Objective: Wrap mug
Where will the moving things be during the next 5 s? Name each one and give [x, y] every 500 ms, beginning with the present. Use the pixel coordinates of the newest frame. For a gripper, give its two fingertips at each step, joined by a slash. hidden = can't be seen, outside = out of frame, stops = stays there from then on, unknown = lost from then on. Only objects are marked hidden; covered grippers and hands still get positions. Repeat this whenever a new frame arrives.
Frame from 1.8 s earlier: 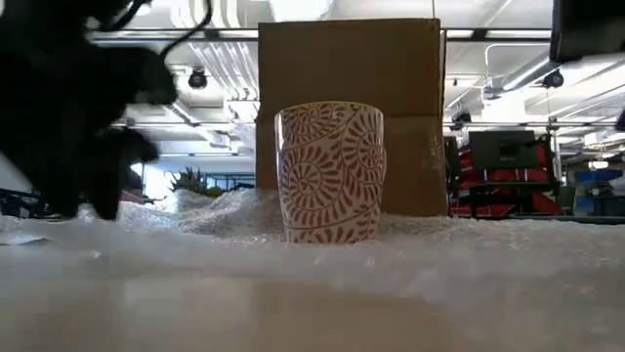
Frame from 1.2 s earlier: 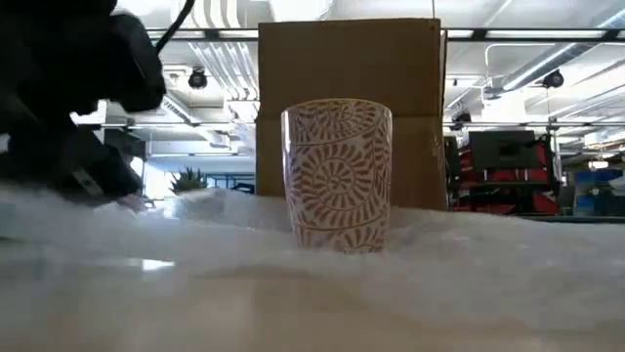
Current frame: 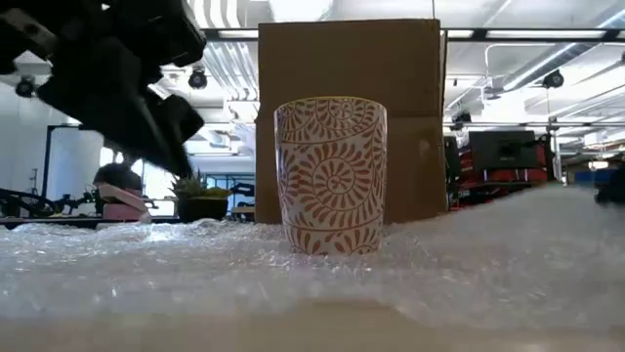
bubble wrap sheet: [317, 256] [317, 210] [293, 215] [295, 214] [298, 213] [294, 213] [290, 213] [281, 224] [282, 235] [288, 235] [288, 236]
left gripper: [186, 178]/[191, 175] [213, 141]/[221, 135] [251, 50]/[256, 41] [269, 80]/[273, 70] [287, 110]/[291, 100] [286, 110]/[290, 100] [286, 110]/[290, 100] [285, 78]/[290, 68] [289, 82]/[294, 71] [297, 106]/[302, 95] [303, 106]/[308, 97]
right gripper: [596, 199]/[600, 188] [398, 59]/[410, 41] [292, 96]/[289, 86] [296, 67]/[352, 66] [301, 38]/[415, 45] [311, 60]/[393, 65] [321, 83]/[370, 86] [331, 98]/[357, 100] [329, 95]/[351, 97] [370, 86]/[398, 87] [365, 88]/[394, 88]

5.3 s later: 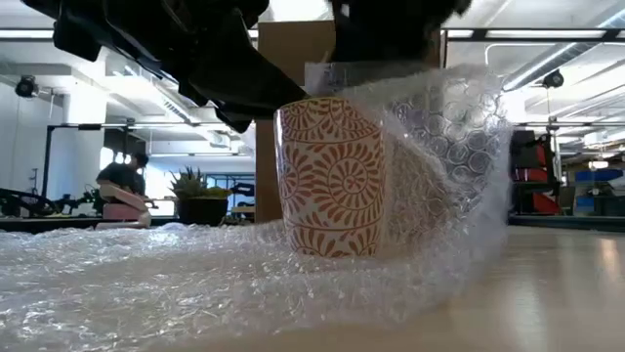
orange patterned mug: [330, 177] [340, 174] [348, 174] [356, 173] [360, 172] [363, 171] [365, 172] stops
bubble wrap sheet: [288, 237] [298, 237] [318, 238] [338, 239] [344, 241] stops
left gripper: [304, 106]/[310, 98] [285, 62]/[290, 50] [300, 82]/[305, 71] [315, 103]/[320, 93] [312, 101]/[317, 90] [309, 96]/[315, 85] [324, 106]/[330, 95] [329, 107]/[335, 96] stops
right gripper: [330, 93]/[356, 94] [347, 110]/[369, 111] [349, 99]/[372, 100] [351, 88]/[375, 88] [356, 109]/[378, 109] [361, 132]/[381, 132] [360, 122]/[378, 121] [355, 89]/[370, 88] [365, 135]/[383, 135] [350, 93]/[367, 93] [348, 86]/[362, 87]

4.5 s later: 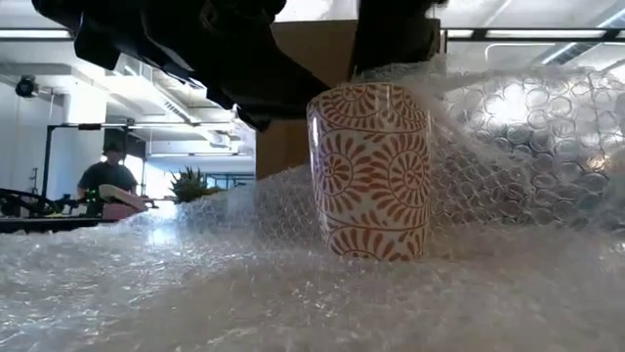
bubble wrap sheet: [347, 240] [346, 240] [345, 240] [345, 240] [345, 240] [345, 240] [342, 237] [335, 232] stops
left gripper: [330, 107]/[336, 96] [330, 107]/[336, 96] [331, 107]/[337, 97] [331, 107]/[337, 97] [332, 107]/[337, 97] [332, 107]/[338, 97] [332, 107]/[337, 97] [332, 107]/[338, 97] [321, 105]/[327, 95] [289, 98]/[294, 87] [290, 99]/[295, 91]
right gripper: [350, 93]/[367, 93] [348, 86]/[362, 87] [345, 80]/[357, 80] [353, 93]/[365, 93] [363, 115]/[379, 115] [360, 109]/[376, 109] [361, 105]/[377, 105] [360, 111]/[377, 111] [361, 127]/[378, 127] [353, 106]/[371, 106] [353, 136]/[373, 136]

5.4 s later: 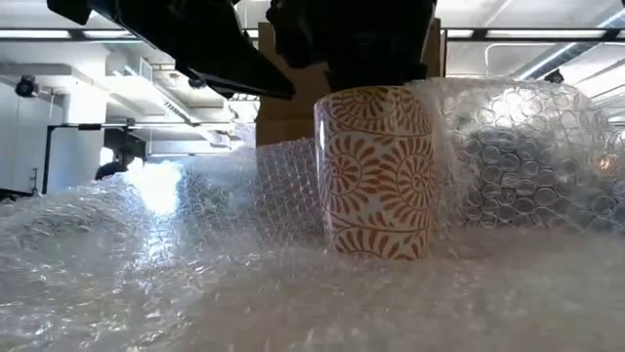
orange patterned mug: [374, 173] [373, 173] [374, 173] [375, 173] [376, 173] [376, 173] [358, 173] [331, 174] [326, 177] [322, 179] [316, 181]
bubble wrap sheet: [332, 232] [332, 233] [328, 232] [319, 229] [309, 225] [320, 237] [305, 230] [269, 208] [256, 206] [239, 204] [190, 177]
left gripper: [291, 100]/[295, 92] [291, 99]/[296, 91] [283, 98]/[288, 89] [266, 93]/[271, 85] [249, 89]/[253, 80] [273, 142]/[279, 131] [266, 162]/[274, 151] [185, 148]/[200, 130] [22, 182]/[45, 149] [29, 190]/[41, 178] [103, 103]/[130, 87]
right gripper: [353, 150]/[373, 150] [362, 91]/[375, 91] [394, 100]/[410, 100] [421, 81]/[433, 80] [449, 62]/[456, 60] [452, 129]/[462, 129] [428, 159]/[443, 165] [392, 147]/[404, 151] [384, 165]/[373, 142] [378, 181]/[372, 152] [356, 184]/[361, 152]

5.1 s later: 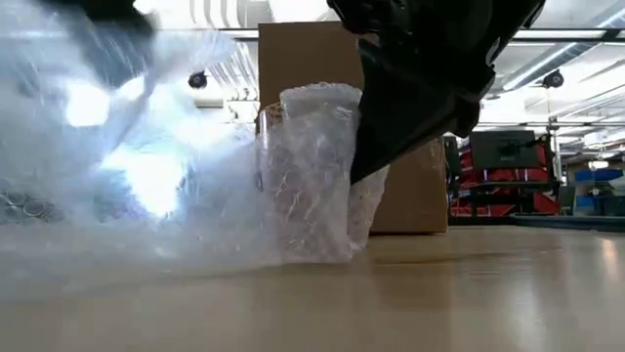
bubble wrap sheet: [181, 171] [181, 156] [200, 186] [238, 205] [244, 205] [218, 177] [197, 143] [218, 147] [211, 146] [208, 141] [197, 136]
left gripper: [117, 86]/[148, 68] [303, 67]/[311, 57] [164, 57]/[167, 51] [67, 139]/[84, 136] [33, 215]/[53, 214] [99, 158]/[120, 149] [207, 75]/[231, 58] [275, 103]/[295, 86] [265, 102]/[286, 86] [273, 101]/[297, 82] [289, 90]/[311, 75]
right gripper: [352, 185]/[359, 152] [338, 182]/[352, 150] [336, 182]/[351, 150] [334, 182]/[349, 150] [333, 182]/[348, 150] [340, 160]/[347, 132] [346, 98]/[341, 79] [334, 41]/[326, 30] [311, 90]/[306, 77] [309, 90]/[302, 76] [335, 102]/[314, 83]

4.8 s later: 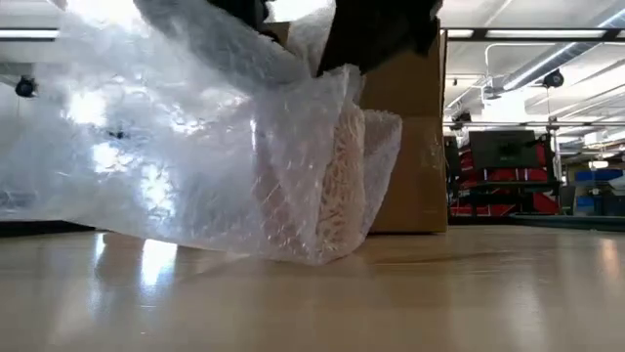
bubble wrap sheet: [195, 137] [200, 134] [198, 134] [195, 135] [200, 137] [229, 132] [236, 135] [257, 141] [288, 149] [299, 150] [297, 148]
left gripper: [287, 98]/[311, 78] [293, 78]/[311, 70] [220, 103]/[244, 72] [273, 103]/[301, 81] [278, 108]/[308, 83] [154, 88]/[172, 66] [210, 88]/[241, 61] [238, 94]/[273, 67] [248, 105]/[280, 82] [254, 106]/[284, 87] [257, 101]/[285, 84]
right gripper: [320, 96]/[314, 80] [357, 110]/[314, 86] [357, 110]/[314, 86] [324, 100]/[305, 86] [352, 108]/[320, 90] [363, 119]/[327, 108] [355, 121]/[324, 109] [353, 125]/[325, 114] [355, 130]/[330, 122] stops

